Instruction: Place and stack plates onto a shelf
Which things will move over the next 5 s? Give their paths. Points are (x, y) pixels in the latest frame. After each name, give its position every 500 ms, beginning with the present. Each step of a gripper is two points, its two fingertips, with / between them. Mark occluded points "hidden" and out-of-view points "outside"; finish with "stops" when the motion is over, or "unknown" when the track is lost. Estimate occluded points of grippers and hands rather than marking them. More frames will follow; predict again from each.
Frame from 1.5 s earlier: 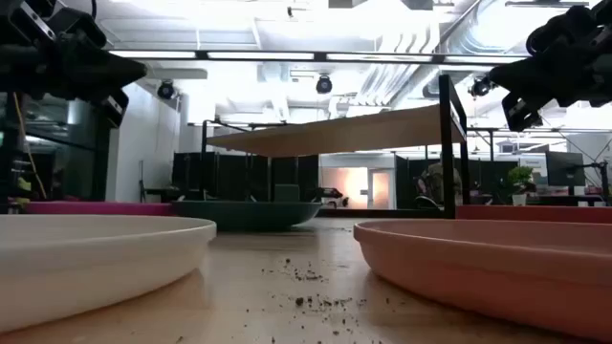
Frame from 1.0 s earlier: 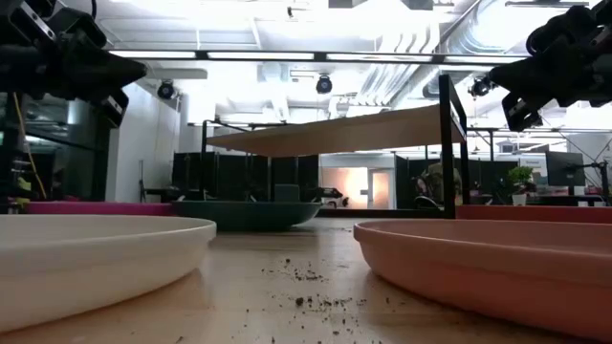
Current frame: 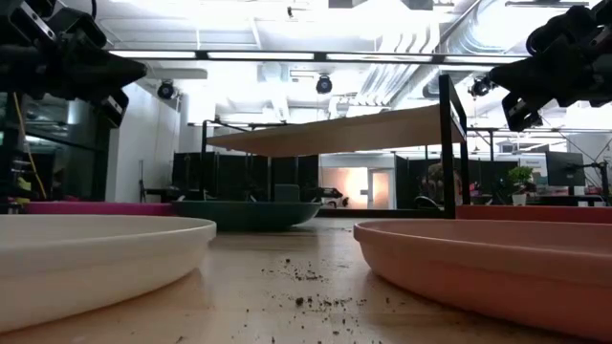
robot's right gripper: (491, 77)/(491, 77) (491, 77)/(491, 77) (491, 77)/(491, 77) (491, 77)/(491, 77) (491, 77)/(491, 77) (481, 33)/(481, 33) outside outside outside outside outside

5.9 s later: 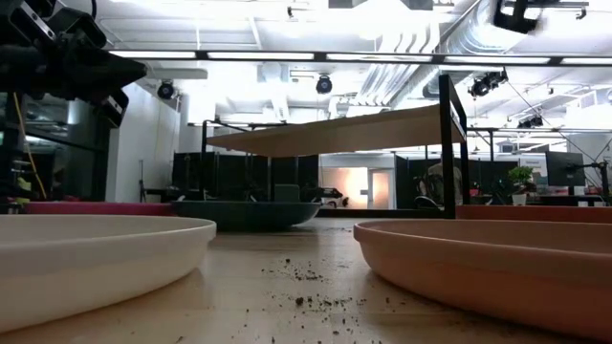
blue plate: hidden (370, 32) (378, 86) (380, 103) (377, 107) (376, 108) (376, 108) (376, 108) (385, 106) stops
robot's right gripper: outside (412, 47)/(412, 47) (416, 91)/(416, 91) (420, 103)/(420, 103) (419, 103)/(428, 107) (409, 83)/(417, 91) (423, 103)/(424, 103) (423, 113)/(423, 113) (438, 111)/(438, 111) (432, 42)/(432, 42) (434, 20)/(434, 20)

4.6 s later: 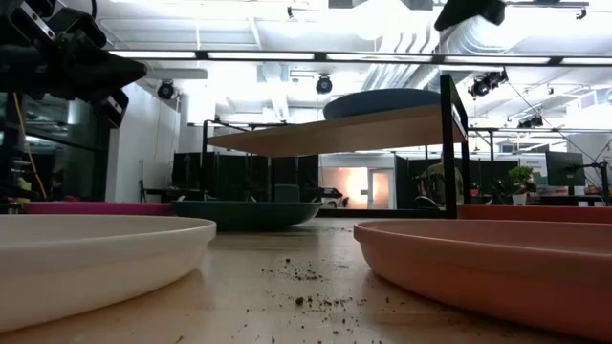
magenta plate: (100, 212) (100, 212) (100, 212) (100, 212) (100, 212) (100, 212) (100, 212) (100, 212) (113, 206) (86, 151) (180, 62)
dark green plate: (247, 215) (247, 215) (247, 215) (247, 215) (247, 215) (247, 215) (247, 215) (247, 215) (263, 216) stops
robot's left gripper: (145, 72)/(145, 72) (147, 55)/(147, 55) (157, 25)/(156, 20) (131, 66)/(144, 55) (124, 146)/(139, 142) (133, 180)/(142, 180) (137, 200)/(144, 201) (129, 214)/(133, 215) (118, 206)/(119, 206) (84, 148)/(84, 148) (149, 76)/(149, 76)
robot's right gripper: (437, 28)/(437, 28) (431, 12)/(431, 12) (428, 6)/(428, 6) (427, 9)/(427, 9) (427, 10)/(427, 10) (429, 16)/(429, 16) (428, 18)/(428, 18) (427, 18)/(427, 19) (427, 19)/(427, 19) (427, 19)/(427, 19) (430, 26)/(430, 26)

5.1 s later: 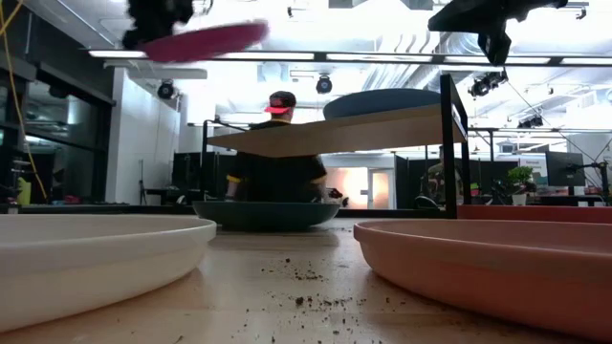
magenta plate: (203, 43) (236, 73) (270, 104) (279, 120) stops
salmon pink plate: (526, 273) (526, 273) (526, 273) (526, 273) (526, 273) (526, 273) (526, 273) (526, 273) (526, 273) (526, 273) (551, 270)
robot's left gripper: (177, 60)/(177, 60) (242, 89)/(242, 89) (249, 114)/(249, 114) (248, 115)/(251, 113) (249, 101)/(256, 97) outside outside stops
robot's right gripper: (429, 26)/(429, 26) (429, 26)/(429, 26) (429, 26)/(429, 26) (430, 26)/(430, 26) (428, 20)/(428, 20) outside outside outside (591, 123)/(591, 142) (595, 251)/(607, 259) outside

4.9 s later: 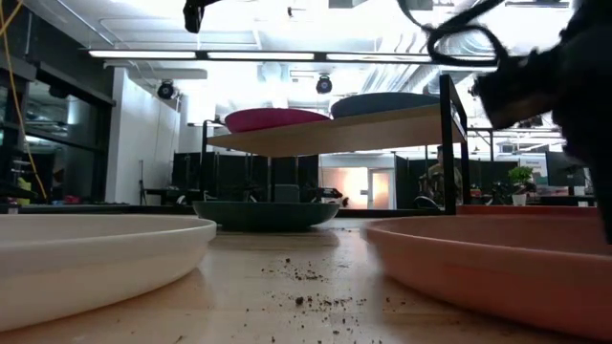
salmon pink plate: (537, 272) (606, 260) (606, 260) (606, 260) (604, 227) (593, 65) (466, 14) (388, 58) (388, 88) hidden hidden
robot's right gripper: outside outside outside outside outside outside (431, 28)/(431, 28) (440, 70)/(440, 70) (430, 92)/(430, 92) (426, 89)/(434, 94) (432, 49)/(441, 63)

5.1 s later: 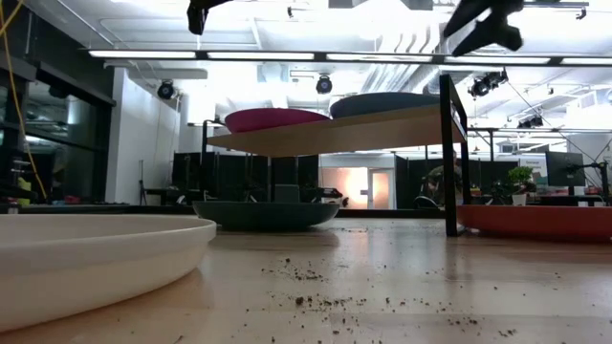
dark green plate: (266, 216) (266, 216) (266, 216) (270, 216) (273, 216) (269, 210) (240, 107) (250, 35) (286, 75) (284, 85) (281, 94)
robot's left gripper: outside (239, 46)/(246, 32) (190, 139)/(202, 132) (181, 201)/(196, 196) (199, 206)/(214, 199) (206, 223)/(213, 220) (192, 124)/(192, 124) (240, 51)/(240, 51) (239, 99)/(239, 99) (237, 104)/(241, 101) (238, 102)/(249, 94)

